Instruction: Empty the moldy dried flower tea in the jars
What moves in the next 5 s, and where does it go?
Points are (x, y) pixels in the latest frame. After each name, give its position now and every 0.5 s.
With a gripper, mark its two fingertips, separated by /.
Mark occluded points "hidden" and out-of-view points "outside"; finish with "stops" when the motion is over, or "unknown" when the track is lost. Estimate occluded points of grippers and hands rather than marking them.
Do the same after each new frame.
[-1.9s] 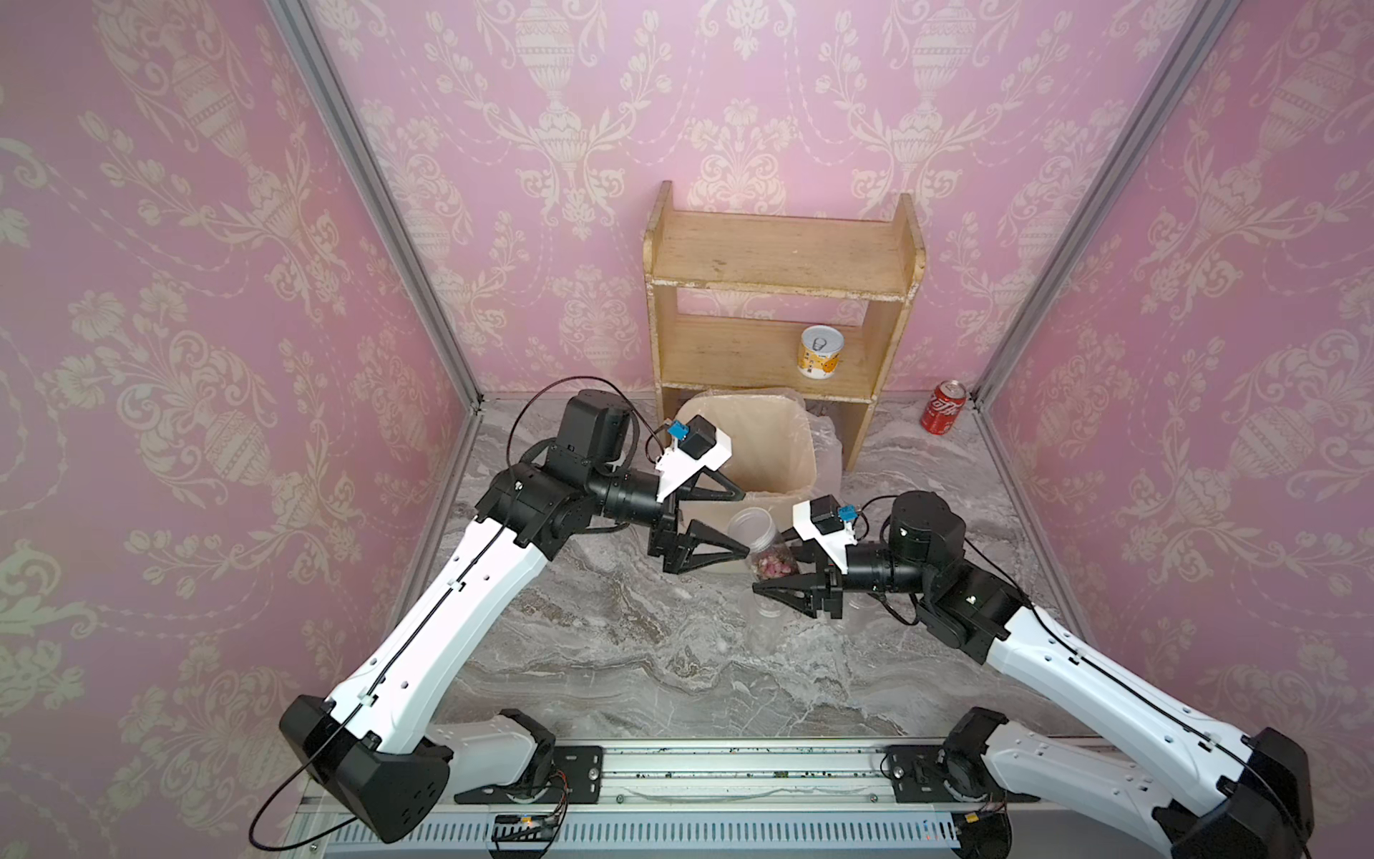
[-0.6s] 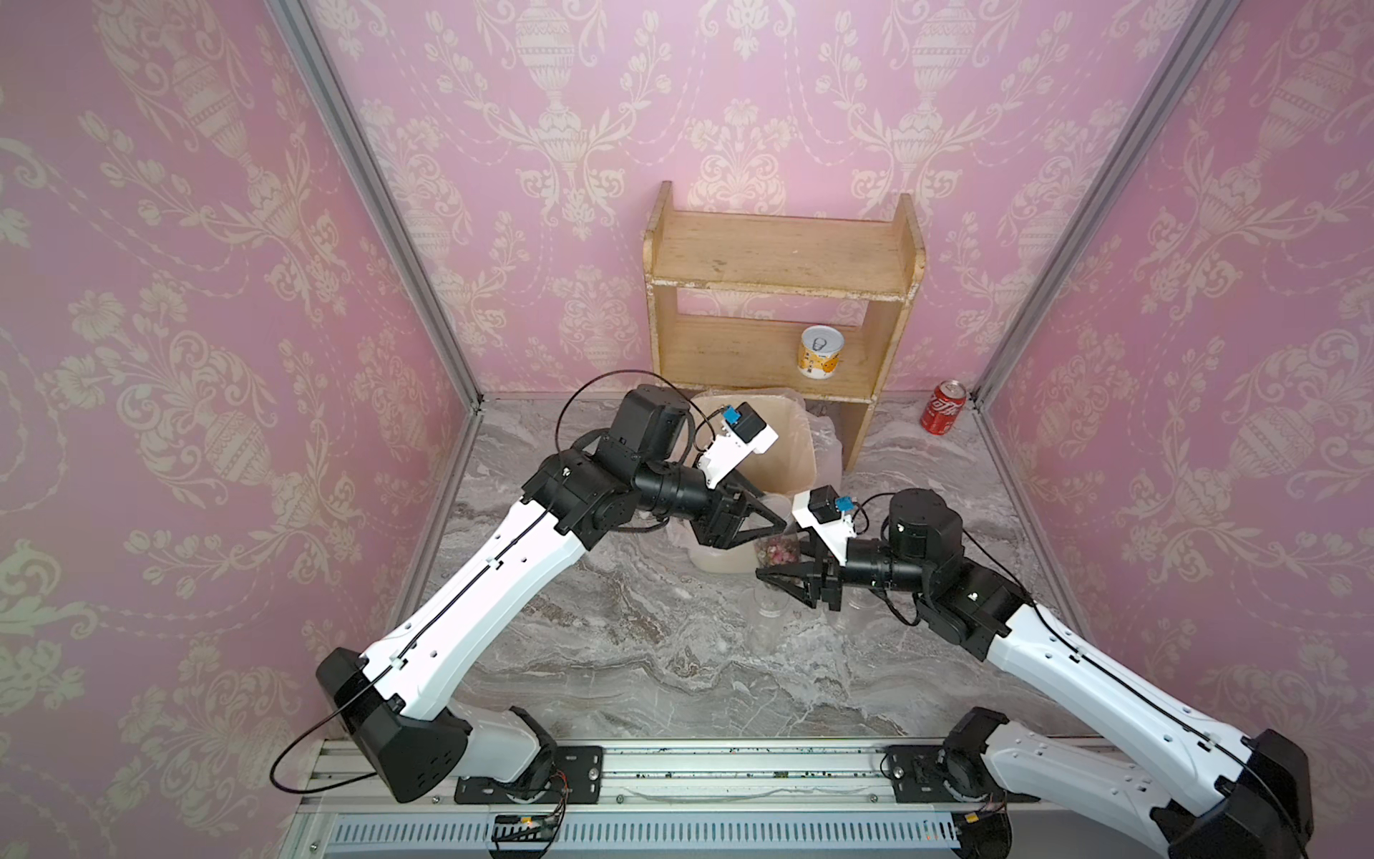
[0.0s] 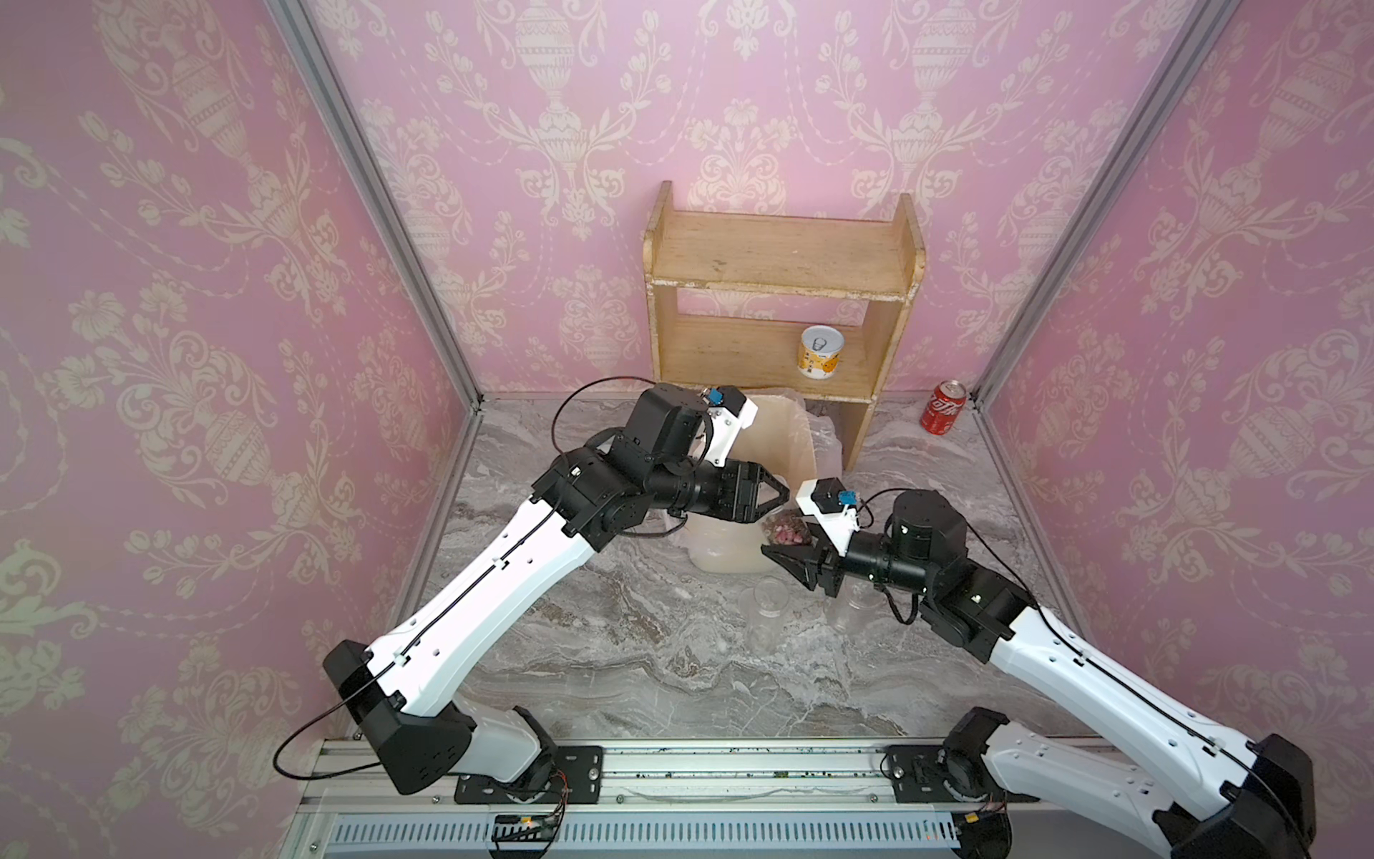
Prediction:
clear jar of dried flower tea: (781, 526) (779, 530) (772, 550) (766, 564) (766, 564) (770, 552) (777, 530) (780, 524) (779, 532) (773, 545) (768, 559)
translucent jar lid: (766, 503) (766, 509) (757, 527) (753, 543) (752, 542) (756, 529) (764, 508) (767, 501) (766, 508) (760, 522) (755, 537)
robot's left gripper: (758, 490)/(786, 495) (758, 487)/(798, 518) (738, 505)/(746, 576) (750, 516)/(749, 579) (756, 528)/(754, 567) (765, 518)/(773, 550) (760, 493)/(788, 503) (762, 489)/(791, 497) (772, 491)/(806, 512) (743, 496)/(764, 553) (748, 521)/(751, 578)
robot's right gripper: (761, 548)/(775, 518) (760, 553)/(773, 519) (757, 587)/(762, 550) (755, 603)/(755, 566) (754, 603)/(753, 566) (753, 587)/(757, 552) (759, 549)/(775, 518) (762, 541)/(780, 511) (758, 549)/(775, 516) (755, 571)/(767, 536) (753, 599)/(754, 564)

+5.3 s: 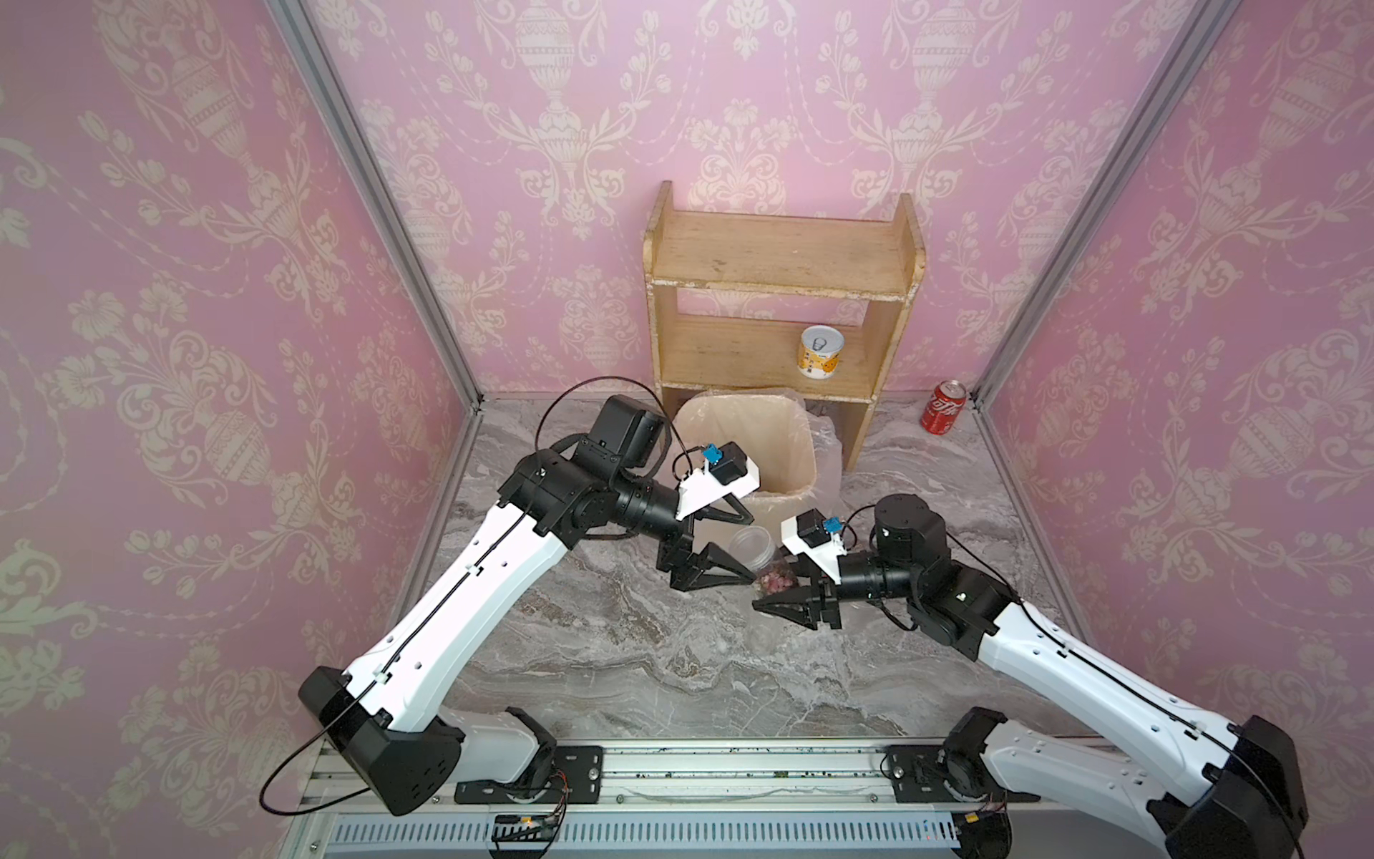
clear jar of dried flower tea: (764, 567) (764, 567) (765, 561) (769, 545) (772, 540) (775, 536) (772, 545) (771, 558) (769, 565) (771, 560) (775, 542)
translucent jar lid: (751, 545) (751, 545) (752, 538) (754, 523) (757, 520) (759, 516) (758, 523) (758, 536) (756, 543) (758, 539) (763, 521)
robot's left gripper: (750, 521)/(752, 578) (751, 518)/(754, 578) (752, 528)/(755, 563) (755, 508)/(776, 526) (752, 495)/(782, 495) (762, 477)/(795, 478) (732, 454)/(770, 487) (738, 505)/(748, 573) (755, 510)/(757, 570) (760, 521)/(761, 563) (760, 517)/(766, 548)
robot's right gripper: (753, 603)/(753, 568) (753, 603)/(752, 567) (752, 600)/(752, 565) (755, 569)/(765, 538) (761, 545)/(778, 515) (755, 556)/(771, 523) (755, 568)/(767, 535) (758, 592)/(761, 556) stops

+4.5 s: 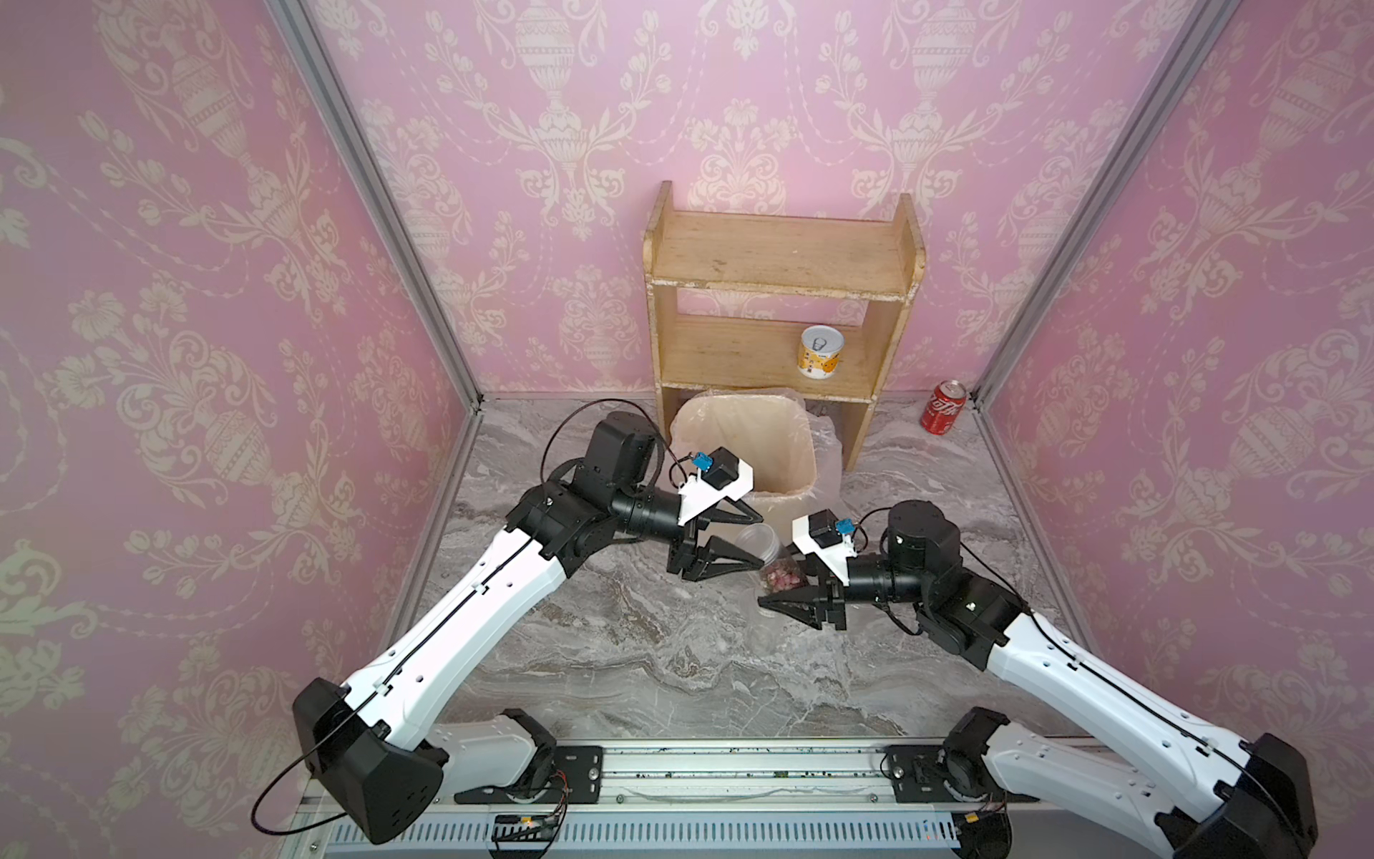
clear jar of dried flower tea: (771, 560) (775, 542) (780, 527) (781, 524) (777, 535) (779, 549) (776, 557) (775, 558) (776, 553) (785, 529) (787, 522)
translucent jar lid: (758, 539) (763, 521) (766, 505) (769, 500) (762, 513) (764, 528) (761, 536) (760, 535) (761, 530) (770, 507) (772, 498)
robot's left gripper: (760, 521)/(761, 563) (760, 517)/(766, 548) (755, 490)/(783, 496) (755, 490)/(784, 492) (762, 469)/(799, 478) (731, 477)/(752, 529) (747, 496)/(754, 551) (755, 509)/(763, 562) (761, 521)/(767, 553) (765, 491)/(790, 499) (766, 487)/(795, 488)
robot's right gripper: (758, 599)/(759, 564) (758, 589)/(762, 554) (760, 547)/(777, 516) (763, 541)/(782, 510) (757, 558)/(773, 525) (764, 576)/(771, 542) (762, 596)/(763, 561) (760, 593)/(762, 558) (761, 590)/(763, 555) (767, 546)/(783, 517) (772, 535)/(793, 507)

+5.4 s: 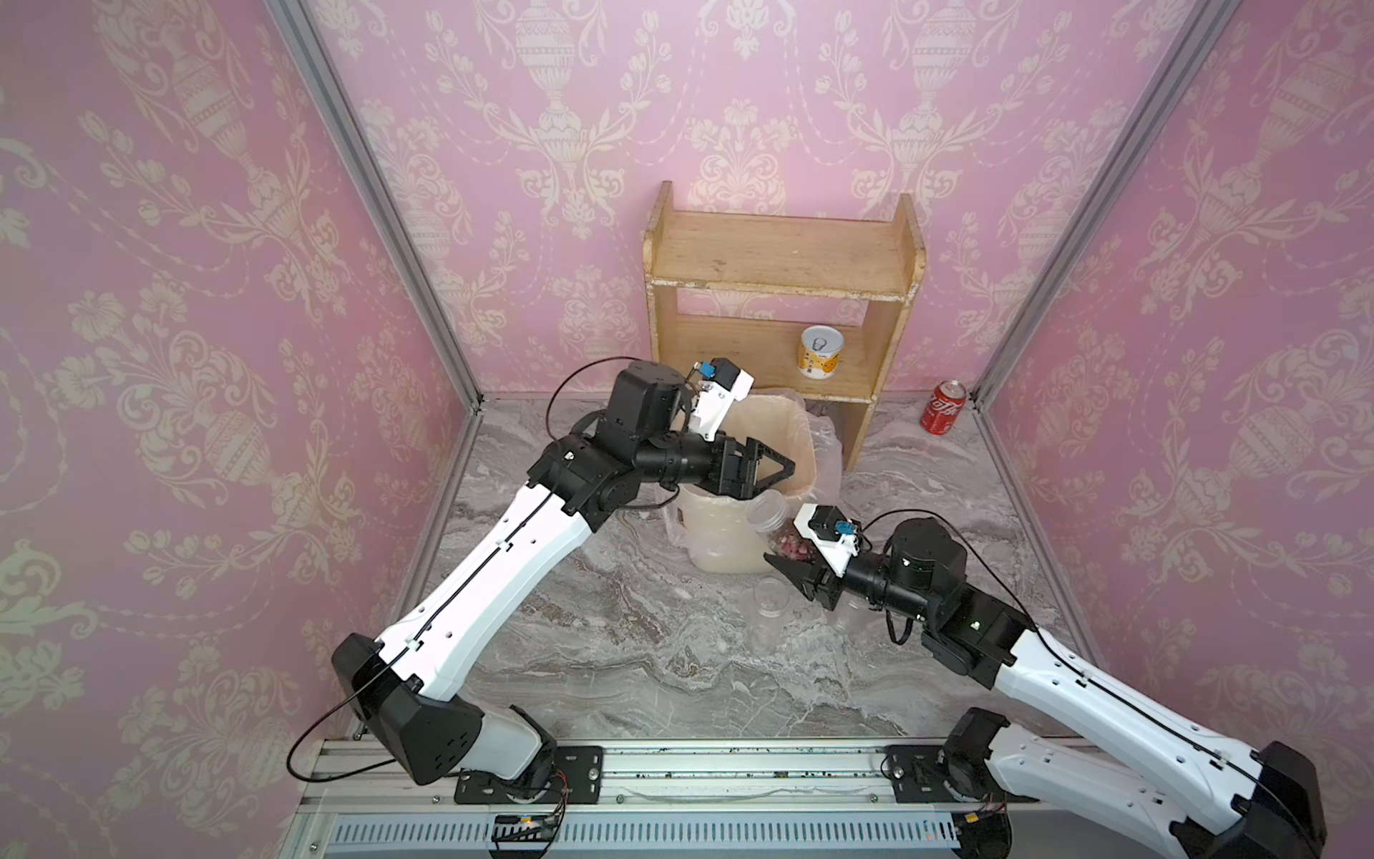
robot's left gripper: (753, 456)/(792, 468) (746, 486)/(760, 538) (757, 515)/(764, 557) (762, 496)/(785, 507) (762, 485)/(791, 483) (742, 450)/(778, 470) (750, 500)/(761, 545) (763, 513)/(769, 547) (767, 492)/(788, 507) (761, 489)/(788, 484) (762, 479)/(792, 472)
robot's right gripper: (765, 553)/(782, 522) (764, 585)/(767, 550) (762, 594)/(761, 559) (762, 554)/(775, 523) (770, 532)/(791, 502) (763, 561)/(778, 527) (763, 580)/(769, 545) (761, 584)/(766, 549) (765, 557)/(777, 525) (771, 538)/(791, 508) (769, 545)/(789, 515)

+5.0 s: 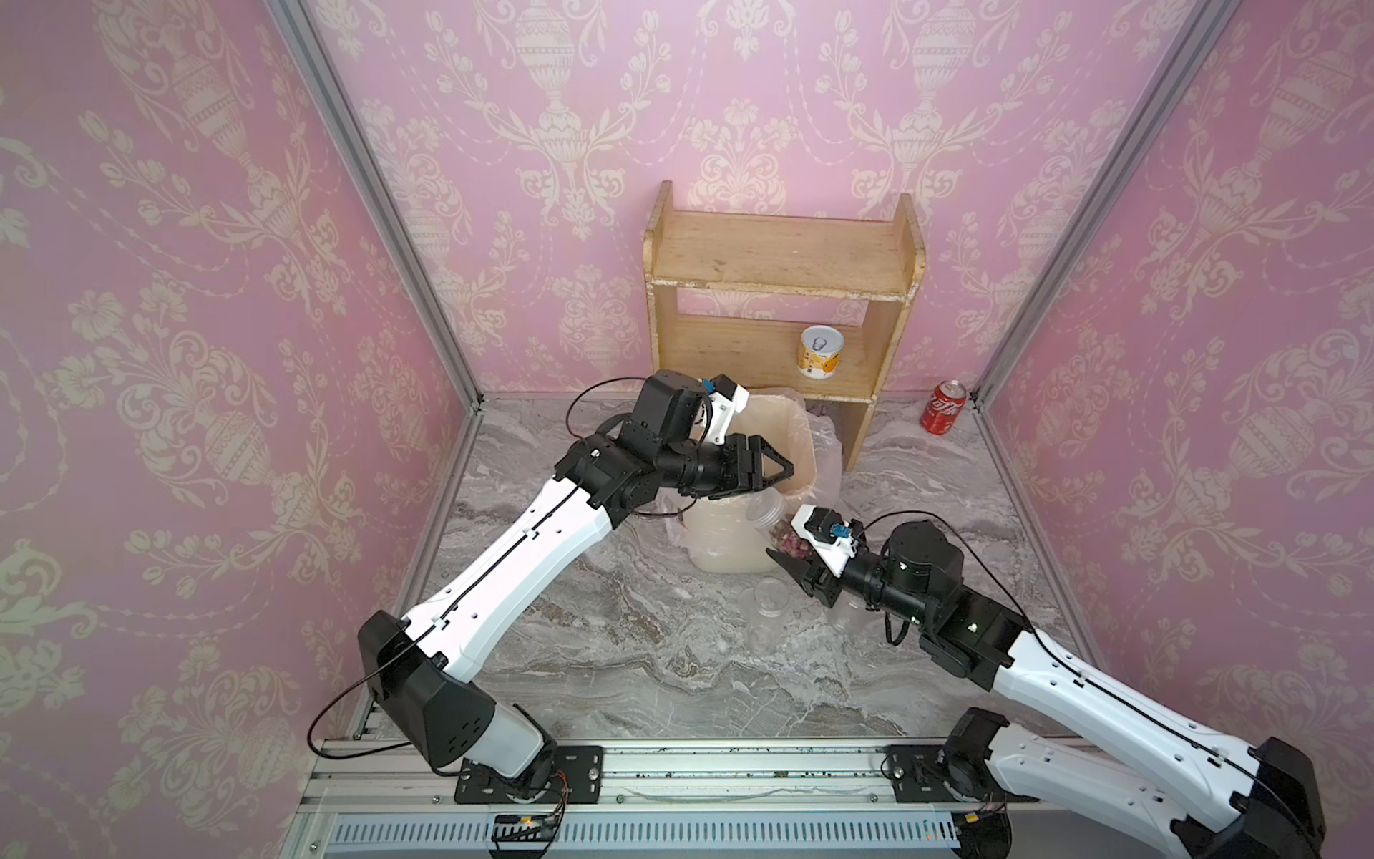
clear jar of dried flower tea: (784, 530) (785, 530) (785, 530) (781, 520) (774, 505) (766, 501) (763, 502) (763, 500) (767, 490) (769, 474) (770, 469)
translucent jar lid: (766, 509) (767, 508) (768, 507) (764, 497) (757, 483) (749, 480) (744, 479) (745, 477) (749, 466) (751, 452) (753, 447)
robot's left gripper: (761, 477)/(792, 470) (750, 460)/(787, 457) (735, 460)/(766, 501) (734, 449)/(763, 496) (730, 437)/(745, 485) (735, 449)/(746, 494) (742, 451)/(751, 484) (746, 465)/(753, 491) (747, 459)/(762, 468) (740, 450)/(763, 439) (744, 444)/(767, 430)
robot's right gripper: (767, 548)/(787, 517) (763, 555)/(781, 523) (767, 560)/(778, 529) (758, 552)/(767, 522) (759, 538)/(763, 510) (751, 540)/(752, 513) (750, 540)/(750, 514) (750, 541)/(750, 514) (750, 524)/(759, 496) (754, 492)/(777, 463) (761, 482)/(787, 455)

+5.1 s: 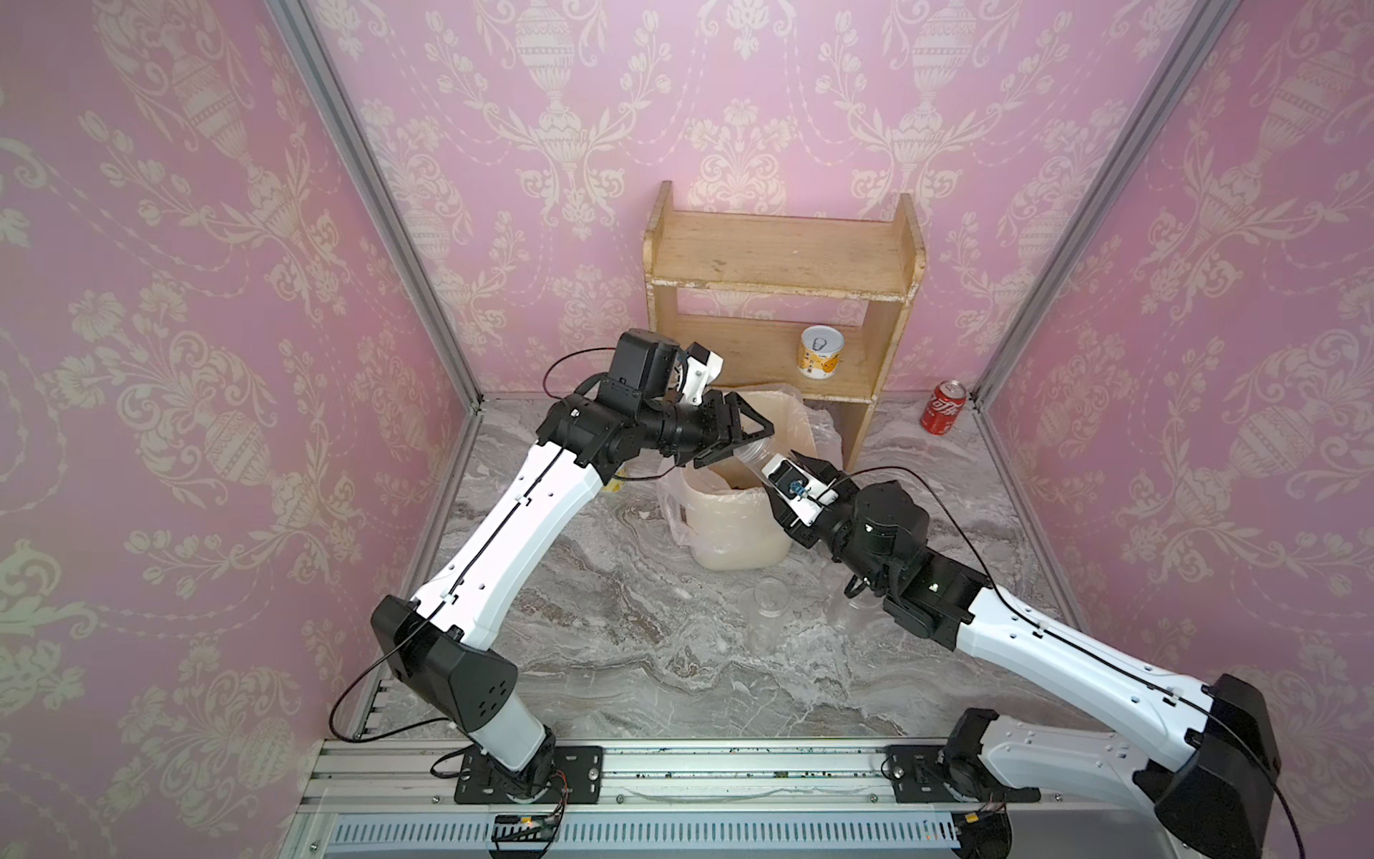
clear jar of dried flower tea: (771, 468) (781, 471) (773, 490) (763, 505) (762, 507) (769, 492) (778, 499) (791, 499) stops
translucent jar lid: (754, 447) (766, 448) (756, 468) (746, 482) (743, 483) (749, 468) (753, 427) (705, 457) (669, 528) hidden hidden
robot's left gripper: (744, 443)/(770, 427) (732, 406)/(769, 395) (737, 414)/(743, 444) (738, 448)/(744, 480) (743, 471)/(750, 500) (751, 459)/(767, 468) (746, 430)/(769, 420) (694, 445)/(722, 447) (644, 521)/(672, 527) (646, 573)/(673, 577) (647, 588)/(675, 590)
robot's right gripper: (762, 483)/(788, 455) (751, 504)/(776, 475) (755, 532)/(764, 501) (750, 544)/(754, 514) (749, 545)/(753, 515) (755, 526)/(765, 497) (762, 525)/(781, 493) (779, 522)/(800, 489) stops

